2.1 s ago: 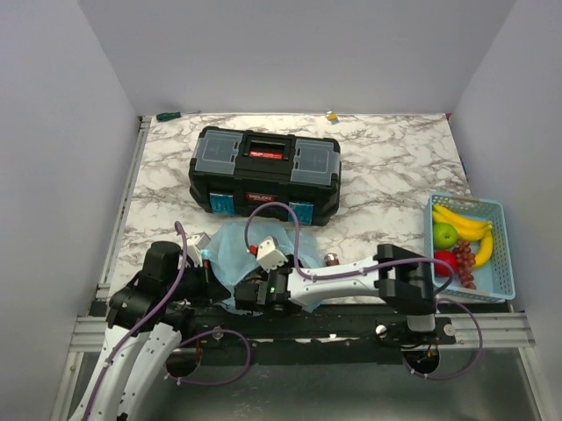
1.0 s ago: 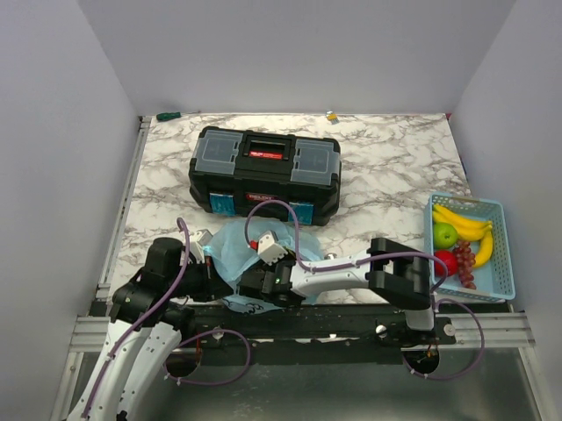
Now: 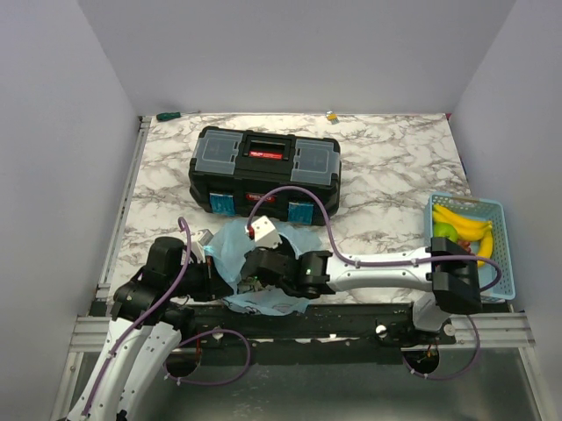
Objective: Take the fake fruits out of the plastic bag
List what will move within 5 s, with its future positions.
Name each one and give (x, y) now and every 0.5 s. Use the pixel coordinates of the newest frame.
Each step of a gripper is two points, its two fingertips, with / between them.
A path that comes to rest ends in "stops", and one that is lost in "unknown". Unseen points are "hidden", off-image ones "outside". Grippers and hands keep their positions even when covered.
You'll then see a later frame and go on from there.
red apple: hidden (257, 288) (249, 250) (318, 208) hidden hidden hidden hidden hidden hidden (463, 217)
robot's right gripper: (261, 267)/(278, 255) (243, 291)/(256, 276) (214, 259)/(228, 242) (320, 189)/(342, 189) (363, 189)/(383, 195) (427, 187)/(442, 202) (473, 199)/(484, 215) (472, 211)/(481, 227) (468, 205)/(480, 226) (447, 178)/(459, 195) (326, 182)/(347, 182)

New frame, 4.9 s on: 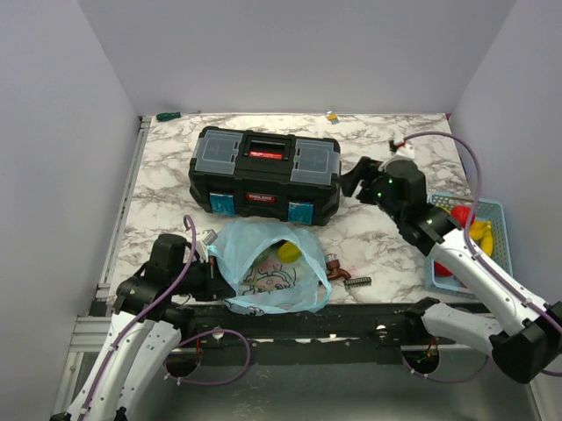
yellow starfruit: (288, 252) (288, 252) (288, 252) (288, 252) (286, 252) hidden hidden hidden hidden (263, 268) (256, 252)
robot's right gripper: (342, 177)/(363, 182) (249, 259)/(268, 232) (261, 282)/(275, 257) (280, 278)/(290, 253) (287, 263)/(298, 240) (284, 248)/(297, 227) (283, 245)/(292, 230) (283, 244)/(289, 234) (268, 255)/(275, 244) (264, 270)/(272, 259) (254, 263)/(261, 250)

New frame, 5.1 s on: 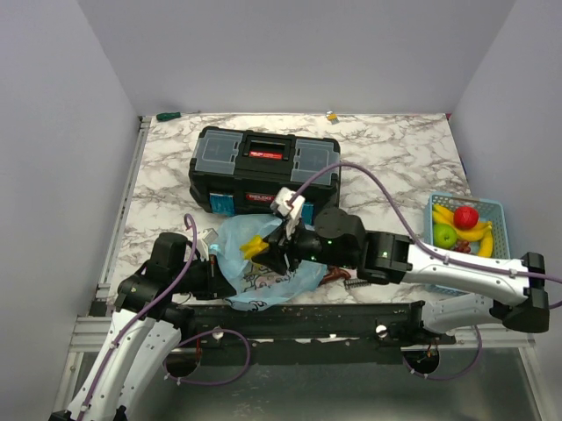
yellow starfruit: (255, 248) (277, 190) hidden hidden (499, 225) hidden hidden hidden (471, 240) stops
robot's left gripper: (236, 291)/(236, 291) (236, 291)/(236, 291) (236, 291)/(236, 291) (236, 291)/(236, 291) (236, 292)/(237, 292) (237, 293)/(237, 293) (236, 293)/(237, 293) (234, 290)/(234, 290) (228, 282)/(230, 283) (218, 287)/(218, 287) (215, 292)/(216, 291)
robot's right gripper: (253, 257)/(260, 243) (272, 198)/(286, 189) (343, 165)/(360, 163) (434, 171)/(447, 180) (479, 197)/(488, 208) (474, 235)/(482, 249) (473, 210)/(489, 237) (365, 166)/(391, 179) (231, 241)/(260, 219) (241, 277)/(254, 265) (212, 280)/(231, 262)

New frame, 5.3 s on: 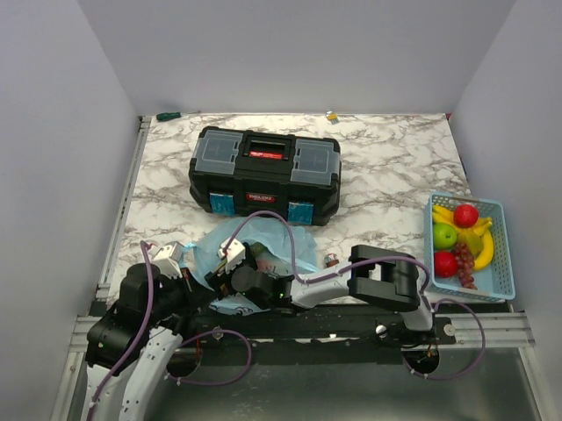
yellow mango: hidden hidden hidden (237, 266) (246, 249) (270, 224) (366, 192) hidden hidden hidden hidden
robot's left gripper: (216, 294)/(217, 294) (219, 293)/(220, 293) (218, 291)/(218, 291) (219, 289)/(219, 289) (222, 288)/(222, 288) (225, 286)/(225, 286) (225, 285)/(225, 285) (225, 286)/(226, 286) stops
robot's right gripper: (206, 279)/(229, 259) (202, 273)/(223, 255) (216, 271)/(232, 257) (223, 270)/(240, 256) (231, 266)/(247, 250) (252, 225)/(274, 213) (341, 183)/(365, 188) (412, 202)/(430, 216) (462, 227)/(473, 246) (485, 257)/(488, 278) (481, 249)/(486, 277)

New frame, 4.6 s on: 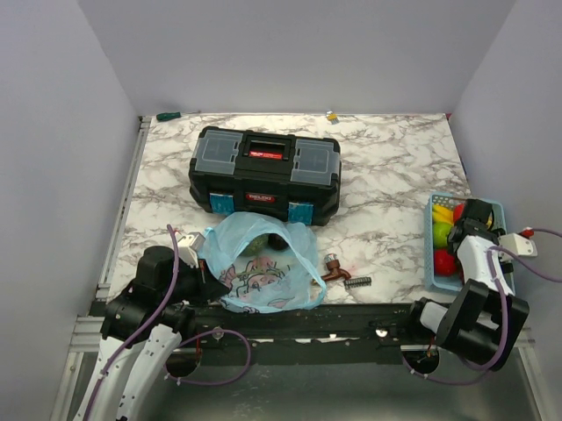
robot's right gripper: (483, 256)/(487, 276) (479, 247)/(485, 277) (487, 223)/(495, 256) (432, 186)/(448, 213) (285, 194)/(315, 190) (231, 276)/(250, 254) (256, 278)/(271, 261) (268, 272)/(284, 256) (275, 270)/(289, 253) (257, 268)/(275, 254) (252, 273)/(270, 261)

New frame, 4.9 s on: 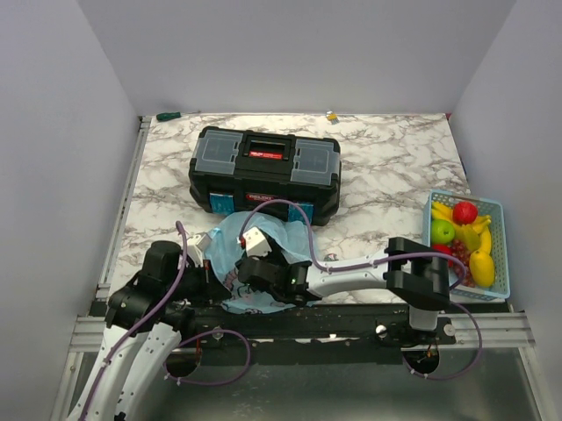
robot's right gripper: (250, 272)/(268, 259) (259, 278)/(276, 264) (264, 278)/(277, 258) (273, 269)/(280, 254) (278, 266)/(282, 253) (277, 261)/(277, 261) (273, 270)/(273, 270) (267, 286)/(267, 286) (262, 280)/(262, 280) (257, 264)/(263, 260) (256, 262)/(256, 262)

